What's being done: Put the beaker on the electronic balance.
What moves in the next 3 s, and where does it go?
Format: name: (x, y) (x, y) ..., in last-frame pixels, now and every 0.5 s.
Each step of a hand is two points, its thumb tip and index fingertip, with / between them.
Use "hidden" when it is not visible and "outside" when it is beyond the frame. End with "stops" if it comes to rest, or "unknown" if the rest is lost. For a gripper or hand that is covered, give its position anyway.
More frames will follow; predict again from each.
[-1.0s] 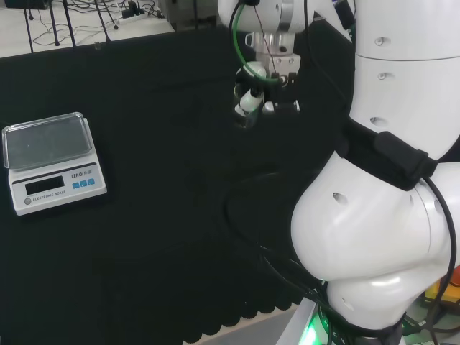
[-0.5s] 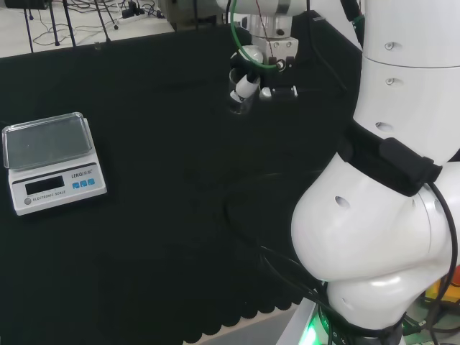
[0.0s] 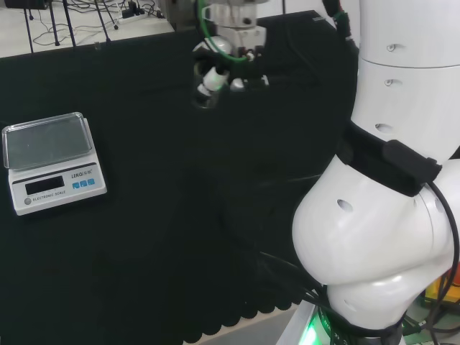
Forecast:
clear glass beaker: (207, 84) (150, 84) (97, 89) (61, 104) (53, 125) (53, 129) (54, 125)
robot hand: (200, 98)/(198, 69) (145, 98)/(140, 69) (92, 104)/(84, 73) (55, 119)/(44, 86) (46, 138)/(34, 104) (46, 142)/(31, 105) (45, 142)/(22, 95)

